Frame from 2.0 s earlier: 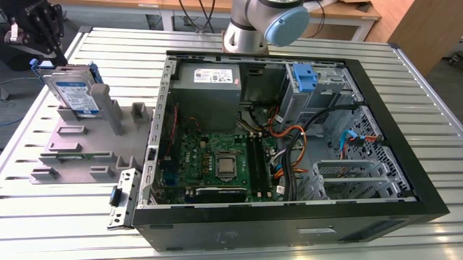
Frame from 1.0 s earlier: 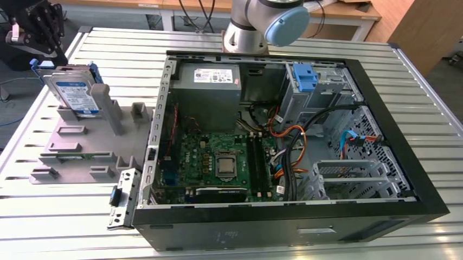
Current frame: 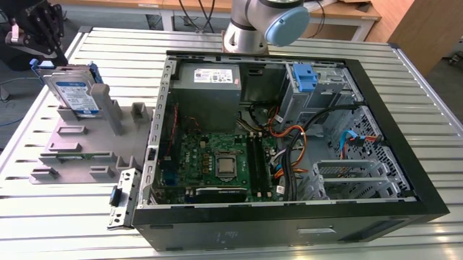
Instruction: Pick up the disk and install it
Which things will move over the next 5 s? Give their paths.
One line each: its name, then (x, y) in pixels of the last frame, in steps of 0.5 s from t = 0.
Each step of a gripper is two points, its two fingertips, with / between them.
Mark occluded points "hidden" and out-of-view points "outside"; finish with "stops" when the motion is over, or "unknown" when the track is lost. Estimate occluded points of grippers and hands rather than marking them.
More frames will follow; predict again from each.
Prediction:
gripper: (60, 67)/(60, 68) (60, 67)/(60, 68) (60, 67)/(60, 68) (62, 65)/(58, 70) (63, 62)/(56, 73) (65, 59)/(54, 75) (65, 57)/(53, 75) (66, 59)/(54, 77) (67, 62)/(56, 80) (69, 65)/(58, 83) (70, 68)/(60, 85)

